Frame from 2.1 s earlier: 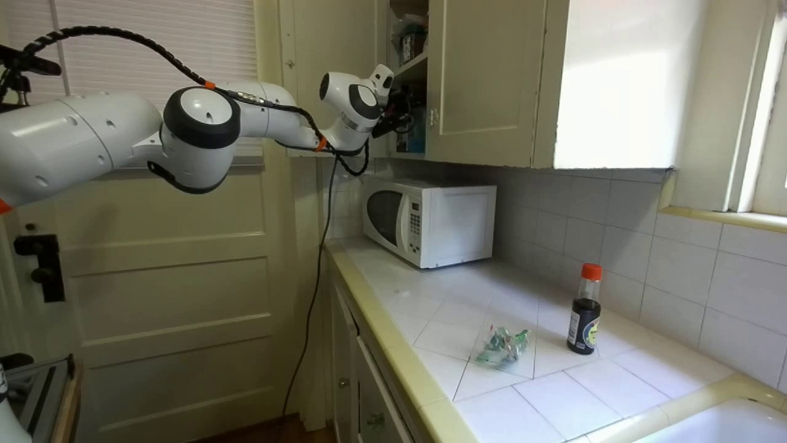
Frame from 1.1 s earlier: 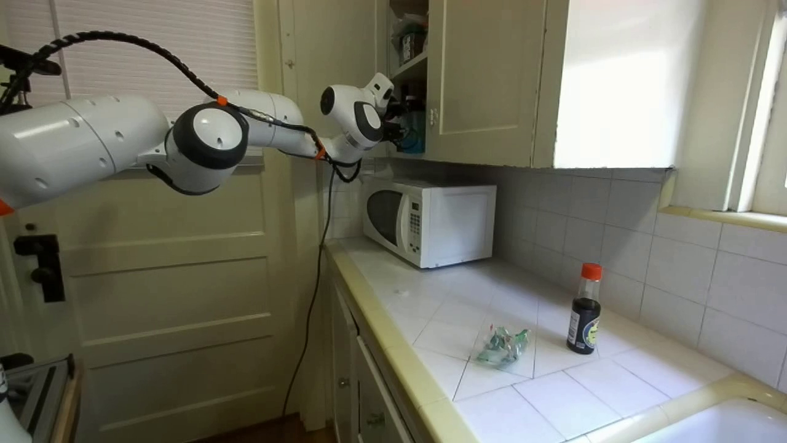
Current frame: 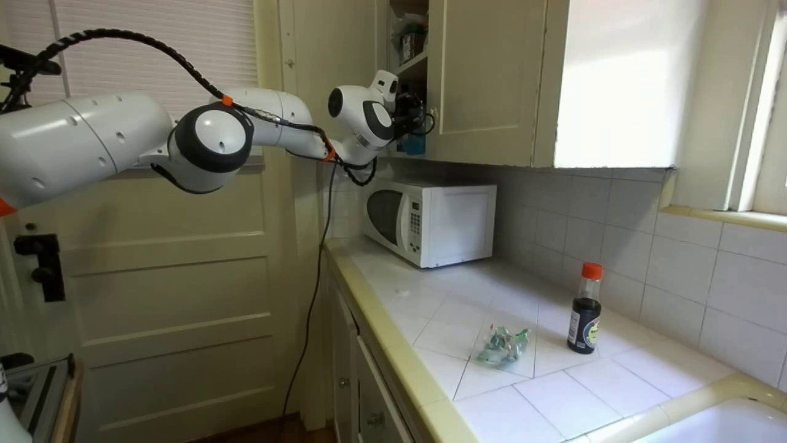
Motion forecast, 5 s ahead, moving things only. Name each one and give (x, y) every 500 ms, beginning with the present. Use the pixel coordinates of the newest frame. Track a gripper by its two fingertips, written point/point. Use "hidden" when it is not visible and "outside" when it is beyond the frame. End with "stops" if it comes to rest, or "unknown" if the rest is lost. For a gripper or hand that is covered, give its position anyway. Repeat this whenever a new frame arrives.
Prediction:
blue bowl: (413, 141) (413, 141) (413, 141) (413, 141) (413, 141) (411, 144) (396, 165) (381, 210) (350, 247) hidden hidden
gripper: (431, 101)/(412, 114) (431, 110)/(412, 122) (436, 128)/(416, 138) (436, 131)/(417, 138) (435, 133)/(418, 137) (430, 124)/(413, 131) (422, 100)/(407, 111) (428, 91)/(414, 104) (425, 100)/(412, 112) (428, 105)/(412, 113) (429, 127)/(413, 130)

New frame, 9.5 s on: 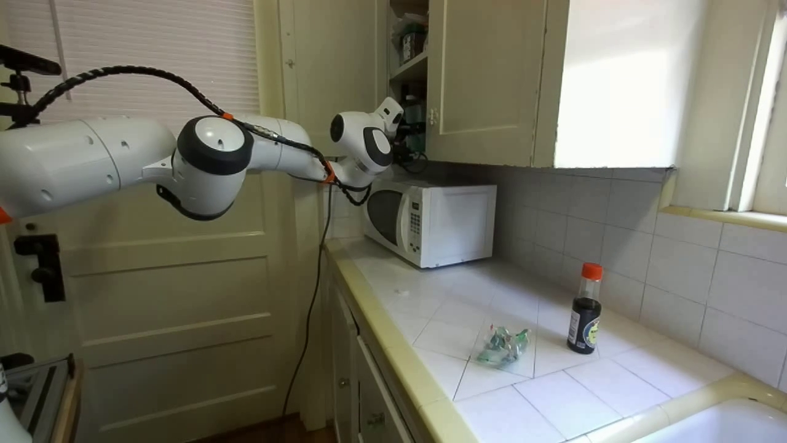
gripper: (434, 128)/(414, 133) (433, 129)/(416, 133) (420, 126)/(403, 130) (427, 119)/(410, 125) (427, 118)/(411, 124) (428, 119)/(411, 125) (428, 122)/(409, 128) (429, 126)/(409, 128) (433, 135)/(412, 132) (434, 143)/(414, 137) (436, 149)/(416, 146)

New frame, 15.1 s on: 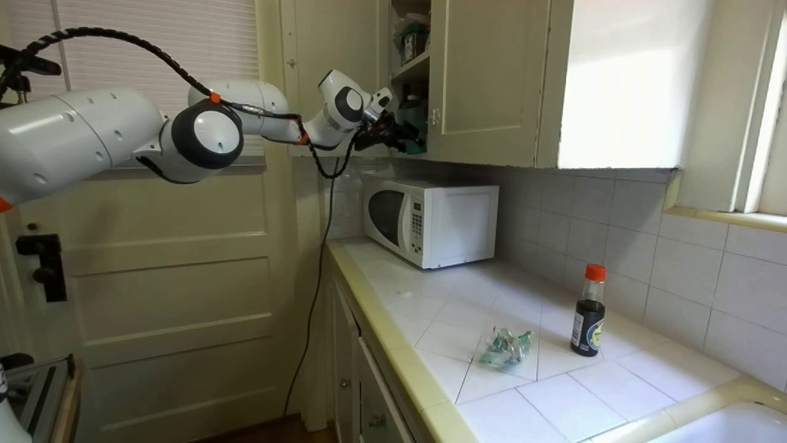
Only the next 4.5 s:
gripper: (424, 144)/(408, 150) (429, 136)/(417, 143) (437, 137)/(423, 143) (435, 142)/(420, 147) (436, 142)/(417, 149) (432, 149)/(414, 156) (428, 148)/(410, 155) (430, 146)/(418, 152) stops

